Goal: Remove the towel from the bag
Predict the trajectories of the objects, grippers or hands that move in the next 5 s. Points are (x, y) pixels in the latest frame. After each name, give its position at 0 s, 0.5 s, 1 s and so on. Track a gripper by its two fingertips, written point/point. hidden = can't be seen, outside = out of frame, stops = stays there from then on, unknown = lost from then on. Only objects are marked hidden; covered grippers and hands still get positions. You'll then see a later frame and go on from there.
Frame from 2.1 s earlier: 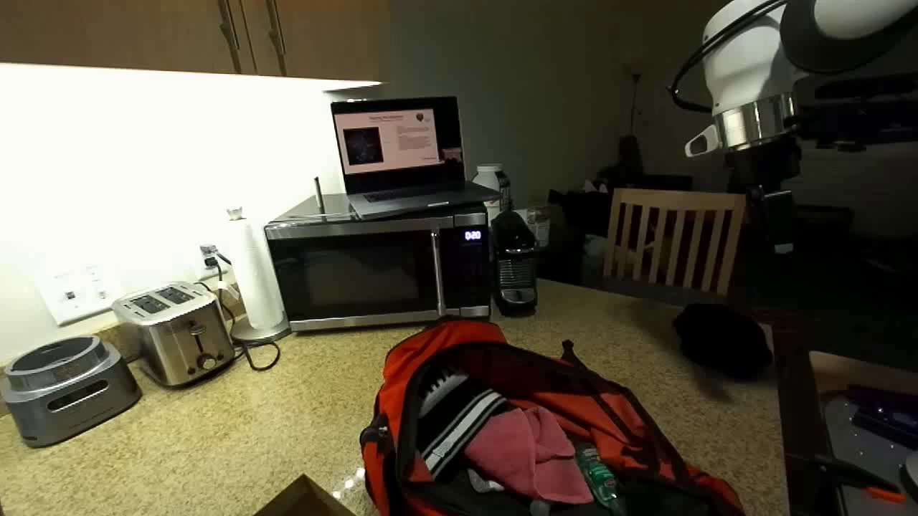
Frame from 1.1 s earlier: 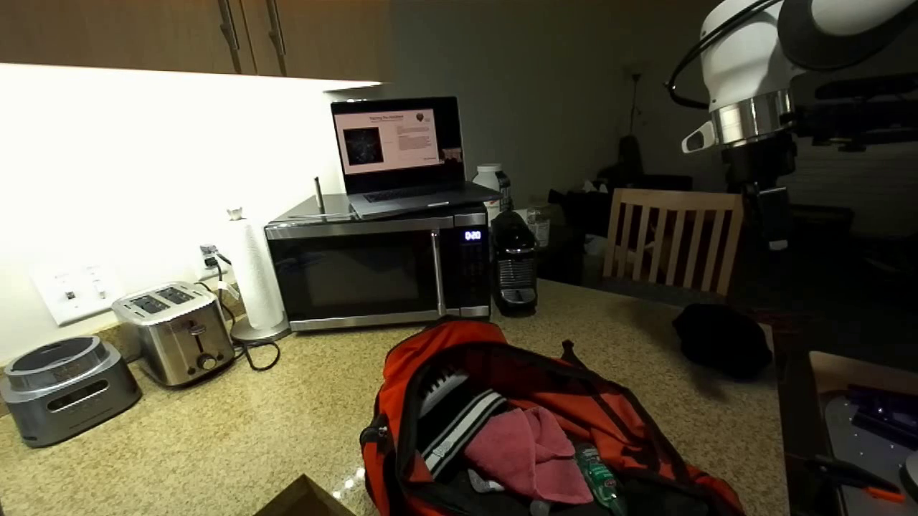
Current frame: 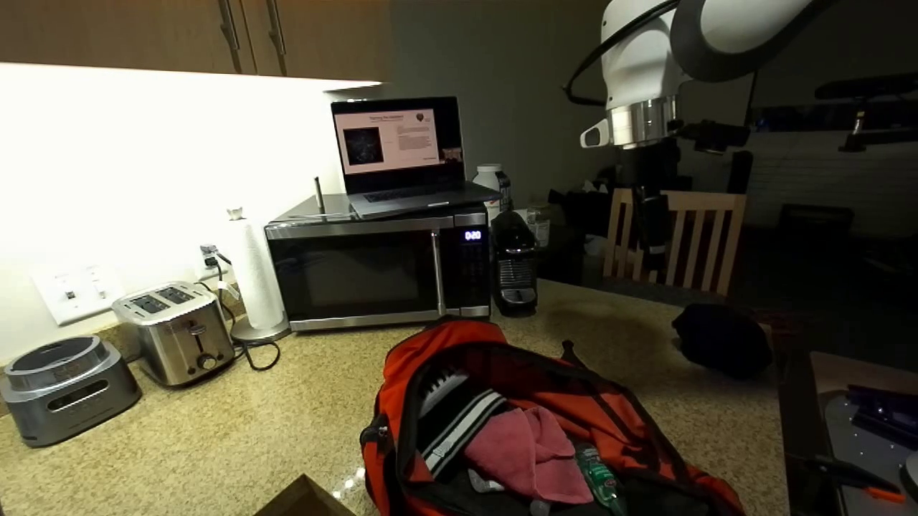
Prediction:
black robot gripper: (656, 269)/(650, 255) (620, 285)/(618, 270) (607, 317)/(604, 302) (588, 340)/(585, 324) (579, 356)/(578, 340) (577, 360)/(576, 344) (577, 361)/(575, 345) (553, 379)/(547, 368) (536, 393)/(525, 386) (537, 402)/(519, 395) (539, 415)/(520, 410)

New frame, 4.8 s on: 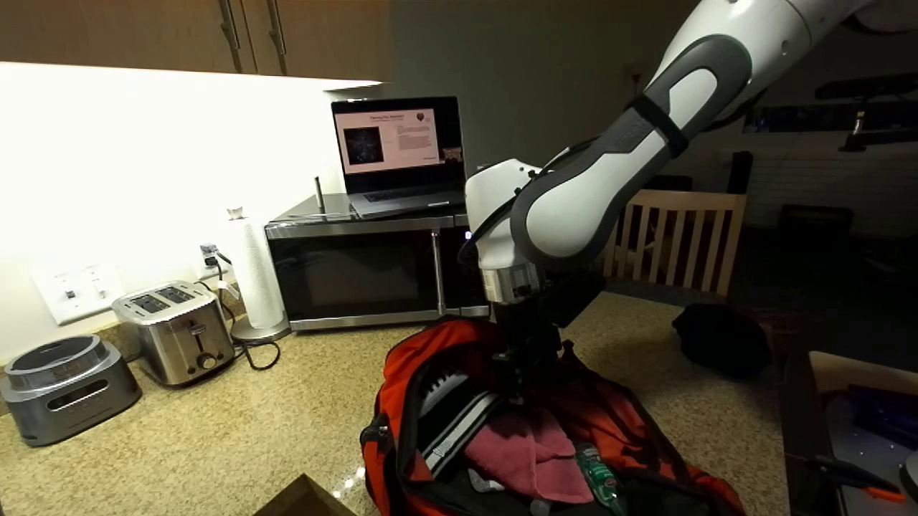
black robot gripper: (538, 409)/(516, 401) (542, 426)/(524, 423) (540, 428)/(527, 425) (537, 428)/(529, 425) (534, 425)/(530, 422) (534, 413)/(529, 410) (536, 393)/(527, 390) (542, 366)/(527, 361) (552, 390)/(533, 386) (559, 413)/(535, 409) (556, 433)/(534, 429)

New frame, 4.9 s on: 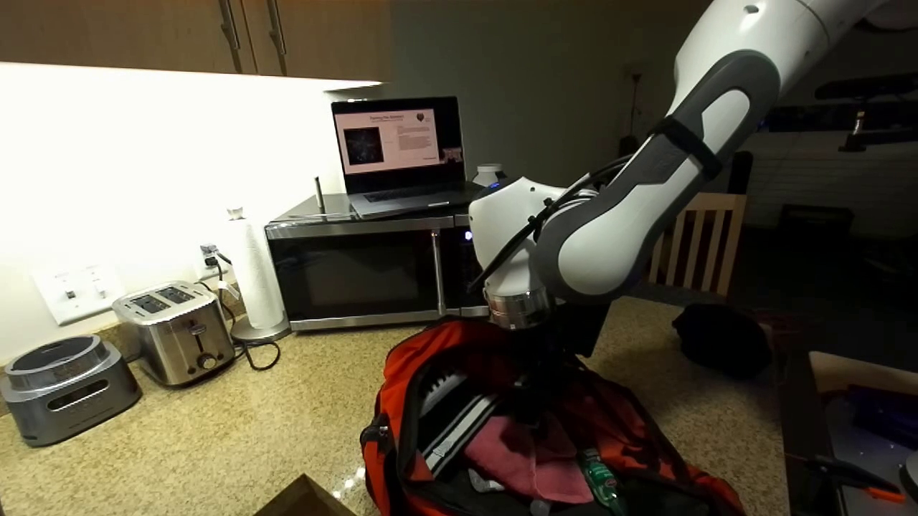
black robot gripper: (556, 433)/(534, 429) (550, 436)/(539, 433) (549, 437)/(542, 434) (549, 435)/(540, 432) (547, 430)/(529, 426) (546, 427)/(519, 422) (542, 441)/(514, 434) (533, 452)/(521, 447) (530, 454)/(523, 450) (534, 457)/(521, 449) (544, 459)/(526, 451)

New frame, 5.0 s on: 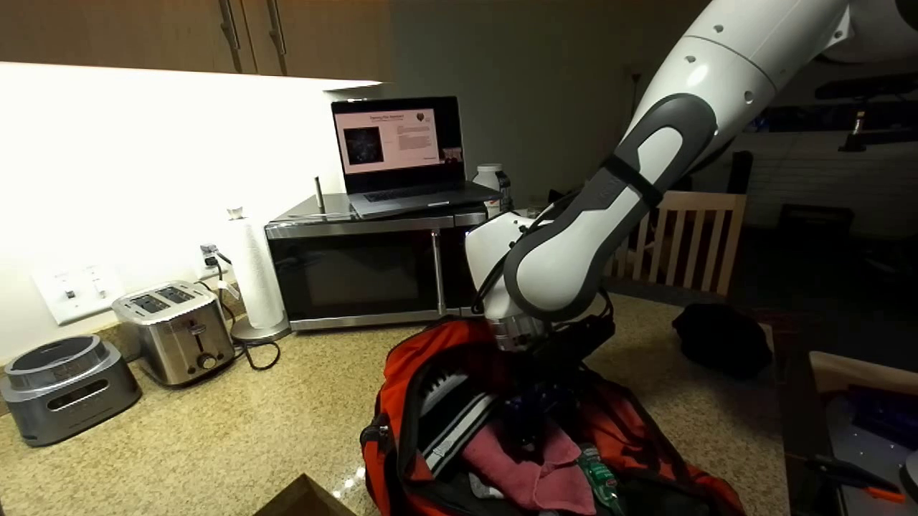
pink towel: (529, 464) (529, 464) (529, 464) (527, 458) (533, 431) (534, 411) (532, 384) (534, 359) (552, 342) (573, 330) (593, 318)
black robot gripper: (544, 459)/(526, 451) (547, 457)/(530, 449) (548, 453)/(540, 450) (545, 441)/(539, 438) (540, 407)/(534, 405) (534, 385)/(528, 383) (534, 356)/(528, 354) (536, 330)/(530, 327) (558, 314)/(552, 312) (577, 304)/(571, 301) (596, 293)/(590, 290)

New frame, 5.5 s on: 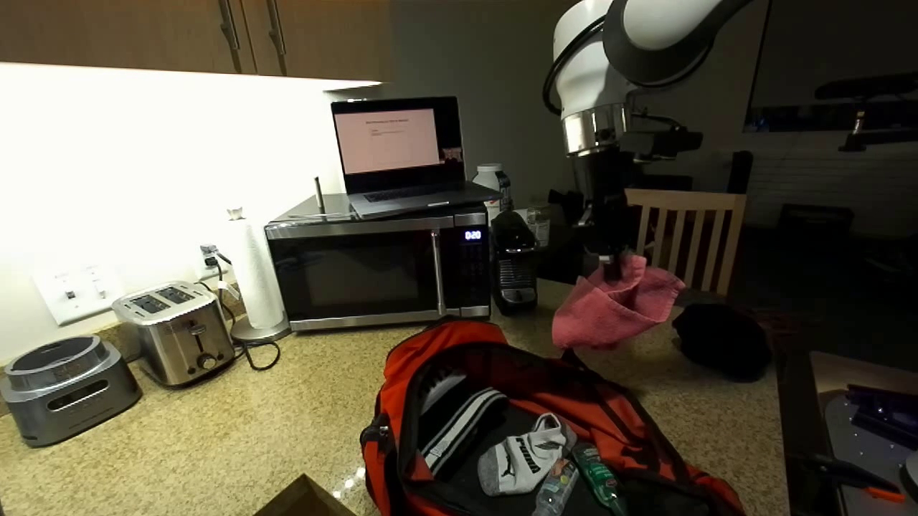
pink towel: (615, 305) (630, 299) (637, 294) (641, 289) (644, 284) (634, 276) (623, 268) (632, 263) (633, 261) (647, 260) (664, 260)
black robot gripper: (615, 282)/(610, 280) (628, 278)/(623, 276) (635, 274)/(629, 272) (638, 270)/(632, 268) (641, 266)/(635, 264) (632, 256)/(626, 255) (621, 246)/(615, 245) (632, 242)/(626, 241) (634, 242)/(628, 241) (648, 242)/(642, 240) (664, 241)/(658, 240)

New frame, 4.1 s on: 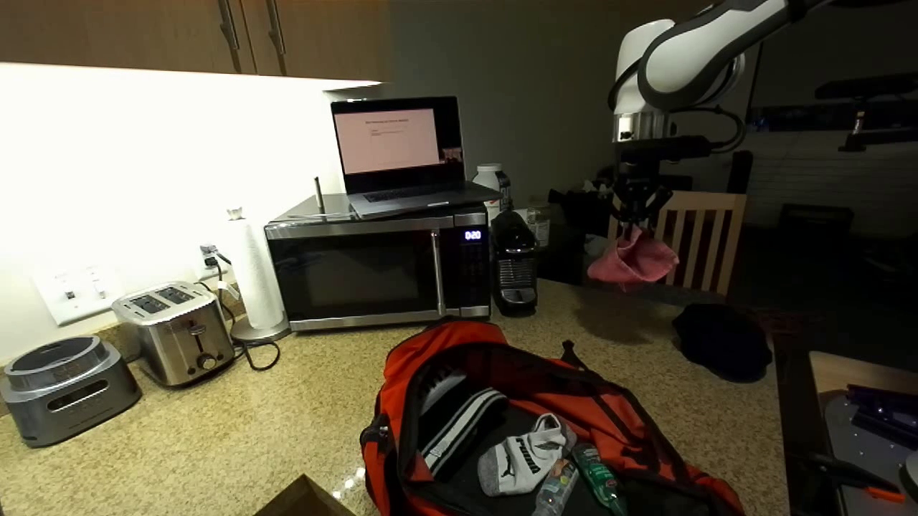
pink towel: (633, 261) (649, 260) (666, 260) (674, 276) (676, 303) (678, 331) (678, 341) stops
black robot gripper: (634, 242)/(628, 241) (650, 242)/(644, 240) (666, 241)/(661, 240) (679, 241)/(669, 239) (690, 242)/(672, 239) (701, 242)/(676, 238) (701, 243)/(660, 239) (686, 243)/(638, 238) (676, 241)/(634, 235) (678, 239)/(645, 231) (679, 237)/(656, 227)

